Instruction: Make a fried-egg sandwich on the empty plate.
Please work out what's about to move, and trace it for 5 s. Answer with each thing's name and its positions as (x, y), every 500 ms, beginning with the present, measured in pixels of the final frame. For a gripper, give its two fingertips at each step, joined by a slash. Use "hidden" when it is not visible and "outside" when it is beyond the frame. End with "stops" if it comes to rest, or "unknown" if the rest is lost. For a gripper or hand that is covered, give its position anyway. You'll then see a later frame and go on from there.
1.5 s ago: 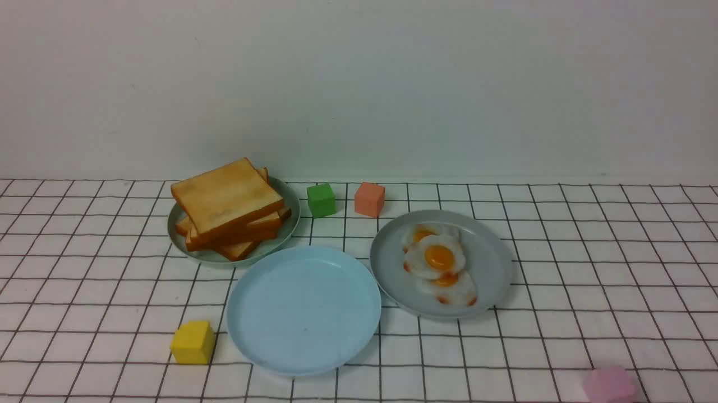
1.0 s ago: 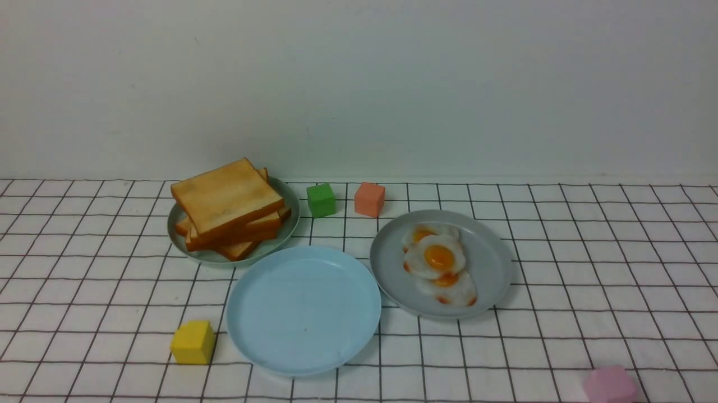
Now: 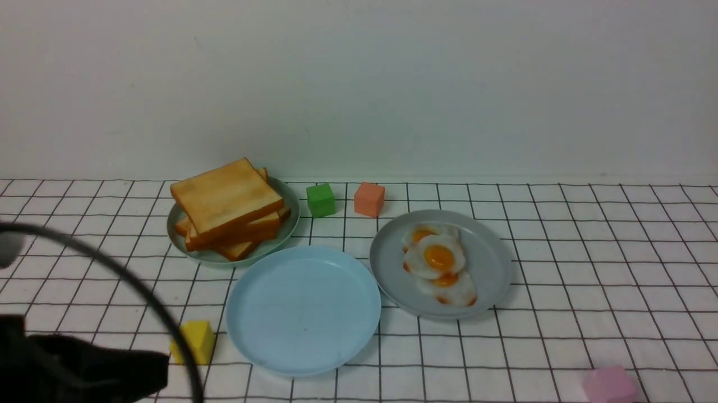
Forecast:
toast slice: (227, 198) (227, 198) (227, 198) (226, 199) (226, 199) (203, 186) (270, 291) (297, 307) (307, 313) stops
robot's left gripper: (154, 370)/(154, 370) (211, 315)/(211, 315) (251, 209)/(251, 209) (249, 180)/(275, 193) (251, 200)/(270, 211) (257, 169)/(261, 172) (326, 276)/(330, 280) (340, 289)/(351, 298) (326, 235)/(352, 249) (147, 247)/(147, 247) (76, 330)/(76, 330)
robot's right gripper: outside outside outside outside outside outside outside outside (714, 357)/outside (524, 289)/(541, 286) (463, 243)/(488, 252)

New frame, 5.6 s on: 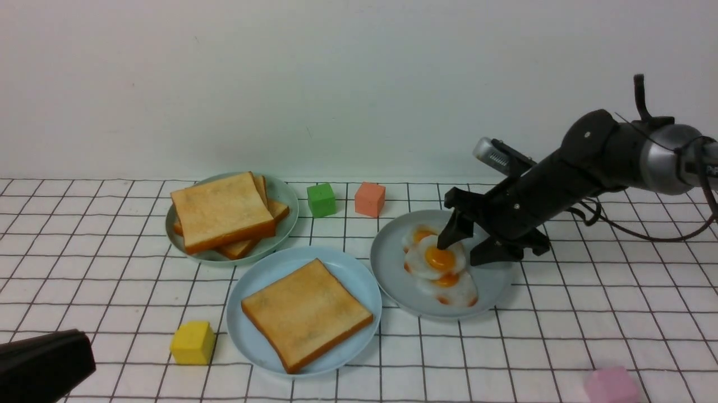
fried egg: (434, 256) (430, 256) (426, 256) (426, 253) (378, 264) (298, 296) (296, 307) stops
robot's left gripper: (84, 347)/(84, 347) (84, 348)/(84, 348) (85, 352)/(85, 352) (85, 352)/(85, 352) (73, 355)/(74, 356) (25, 316)/(26, 317) (23, 319)/(25, 320) (150, 336)/(150, 336) (211, 230)/(212, 230) (211, 217)/(233, 238) (214, 224)/(235, 252)
robot's right gripper: (441, 244)/(470, 258) (436, 242)/(457, 253) (449, 249)/(455, 251) (451, 240)/(455, 241) (433, 227)/(438, 228) (313, 277)/(319, 277) (319, 285)/(341, 285) (461, 255)/(462, 254) (679, 294)/(680, 293) (715, 325)/(717, 324) (697, 342)/(698, 341)

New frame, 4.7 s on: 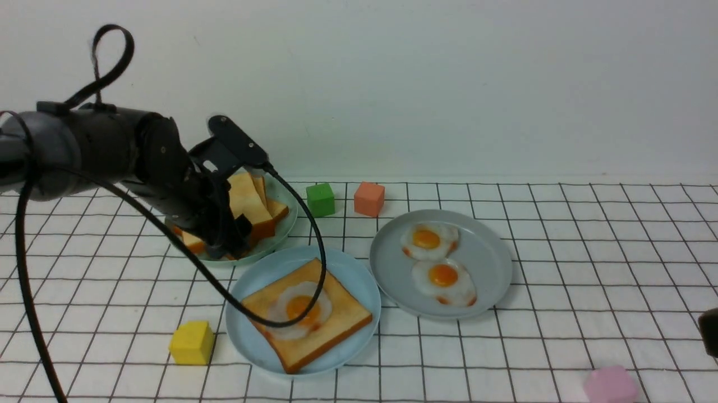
toast slice: (224, 212) (227, 216) (268, 243) (298, 283) (301, 297) stops
robot's left gripper: (212, 215)/(241, 247) (220, 229)/(230, 242) (221, 197)/(222, 199) (309, 309)/(310, 310) (309, 314)/(314, 320) (310, 286)/(343, 313) (184, 314)/(185, 314) (83, 387)/(83, 387) (88, 395)/(88, 395) (89, 395)/(89, 395) (91, 399)/(92, 400)
robot's right gripper: (708, 332)/(709, 331) (694, 345)/(695, 344) (692, 347)/(694, 345) (700, 357)/(703, 355) (702, 364)/(705, 361) (707, 365)/(710, 362) outside outside outside outside outside

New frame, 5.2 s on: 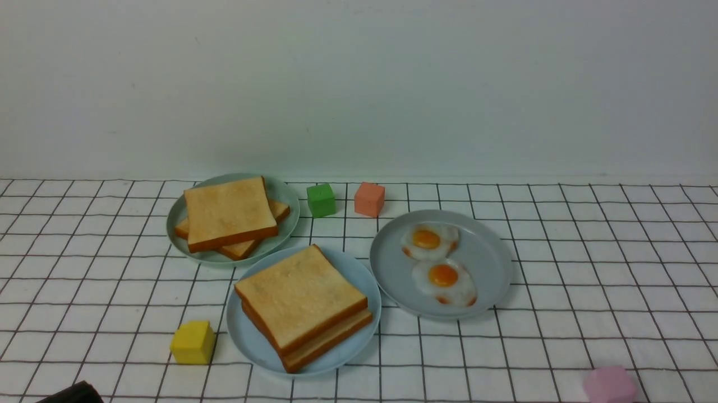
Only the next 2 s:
robot's left gripper: (91, 400)/(92, 400) (41, 368)/(41, 368) outside stops

